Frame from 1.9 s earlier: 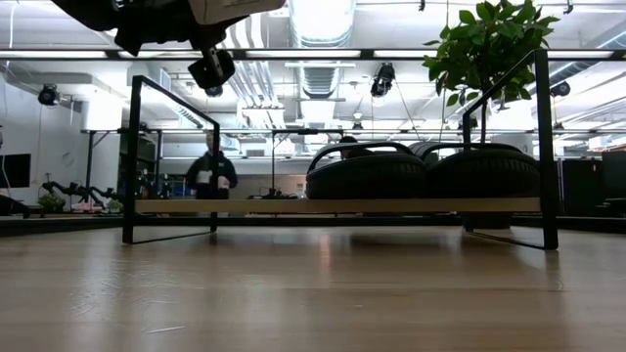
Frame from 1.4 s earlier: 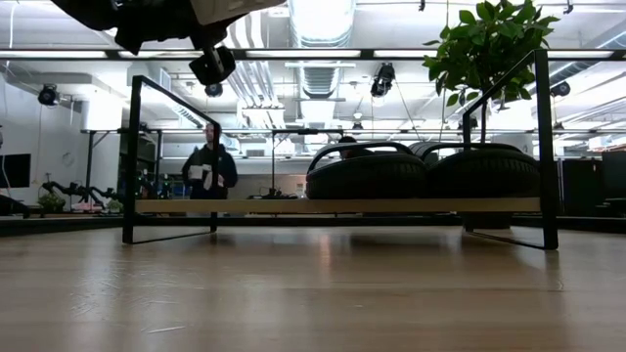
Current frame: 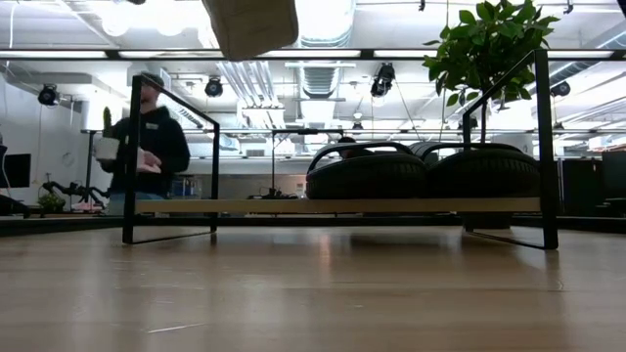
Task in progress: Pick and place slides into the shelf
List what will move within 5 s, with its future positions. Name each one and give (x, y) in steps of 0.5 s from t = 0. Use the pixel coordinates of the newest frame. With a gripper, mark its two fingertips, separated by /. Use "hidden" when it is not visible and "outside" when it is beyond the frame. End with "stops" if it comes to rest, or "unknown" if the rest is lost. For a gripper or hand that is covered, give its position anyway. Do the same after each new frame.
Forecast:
white slide sandal: (250, 14) (252, 22) (254, 22) (257, 21) (262, 18) (265, 15) (257, 13) (248, 13) (245, 12) (243, 12) (245, 34)
robot's left gripper: outside outside outside outside outside outside outside outside/(238, 8) (242, 7)/(242, 7) stops

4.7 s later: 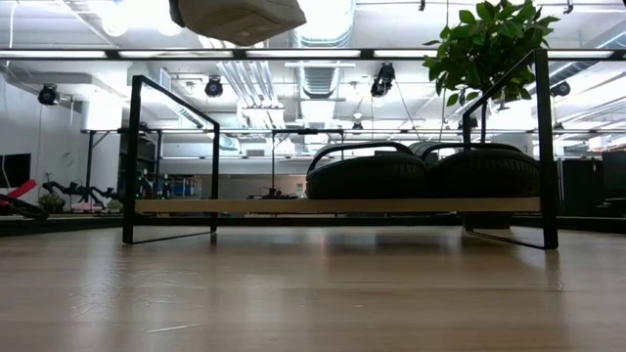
white slide sandal: (242, 13) (246, 48) (247, 85) (229, 129) (213, 158) (207, 161) (201, 167) (195, 173) (191, 177) stops
robot's left gripper: (239, 3)/(239, 3) (246, 26)/(246, 26) (253, 74)/(253, 74) (237, 111)/(237, 111) (225, 140)/(225, 140) (224, 143)/(223, 144) (221, 144)/(213, 159) (222, 126)/(206, 145) (203, 107)/(187, 109) outside outside

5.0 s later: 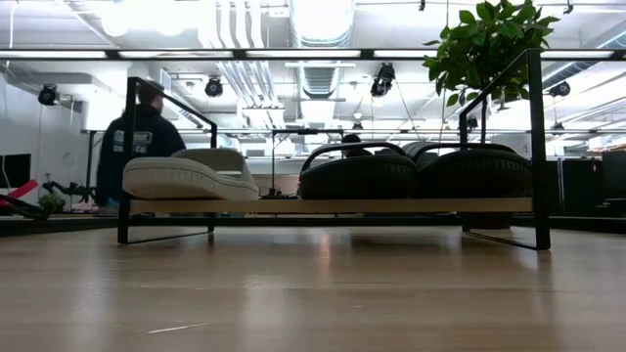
robot's right gripper: outside (254, 89)/(254, 89) (253, 146)/(253, 146) (254, 158)/(254, 158) (245, 177)/(245, 177) (251, 178)/(251, 178) (239, 160)/(239, 160) (222, 169)/(222, 169) (207, 158)/(208, 158) (217, 144)/(217, 144) (201, 162)/(201, 162)

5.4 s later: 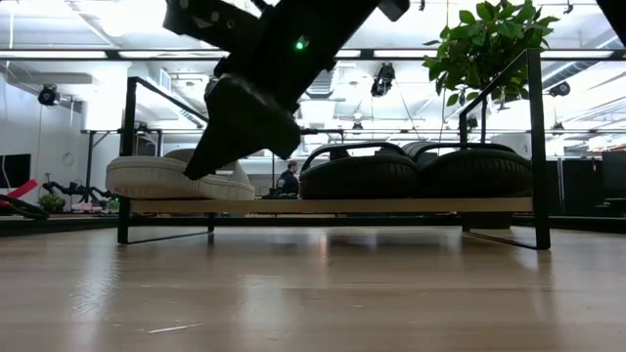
robot's right gripper: (191, 170)/(191, 170) (185, 179)/(185, 179) (186, 178)/(186, 178) (200, 33)/(200, 33) outside outside outside outside outside outside outside

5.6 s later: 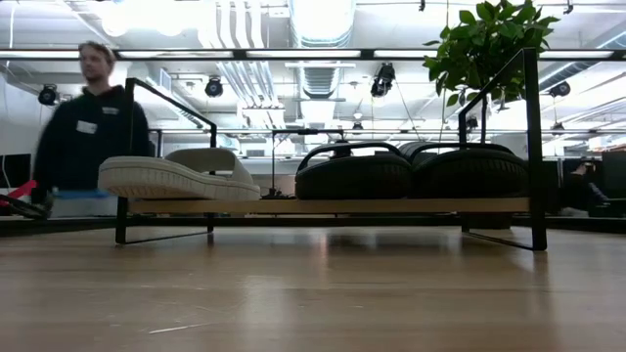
white slide sandal: hidden hidden hidden hidden hidden (608, 143) (497, 67) (339, 18) (266, 25) (261, 37) (213, 14)
robot's right gripper: outside outside outside outside outside outside outside outside (281, 11)/(281, 11) (284, 43)/(284, 43) (260, 2)/(260, 2)

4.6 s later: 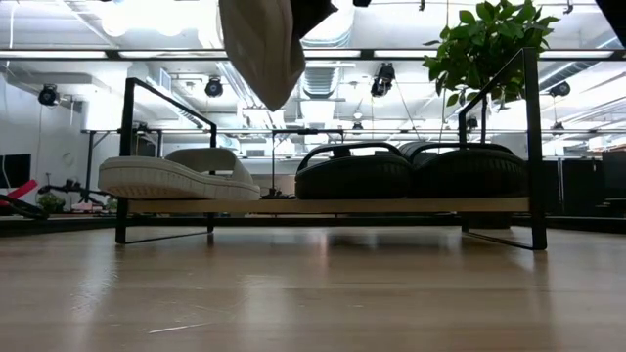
white slide sandal: (261, 39) (201, 8) (221, 5) (256, 13) (271, 41) (267, 80) (273, 90) (279, 65) (283, 33) (269, 26) (256, 19)
robot's left gripper: outside outside outside outside outside outside outside outside outside (198, 8)/(189, 27) (213, 5)/(206, 25)
robot's right gripper: (284, 46)/(284, 46) outside outside outside (286, 45)/(286, 45) (285, 82)/(285, 82) (296, 95)/(296, 95) (297, 79)/(297, 79) (304, 30)/(304, 30) outside outside

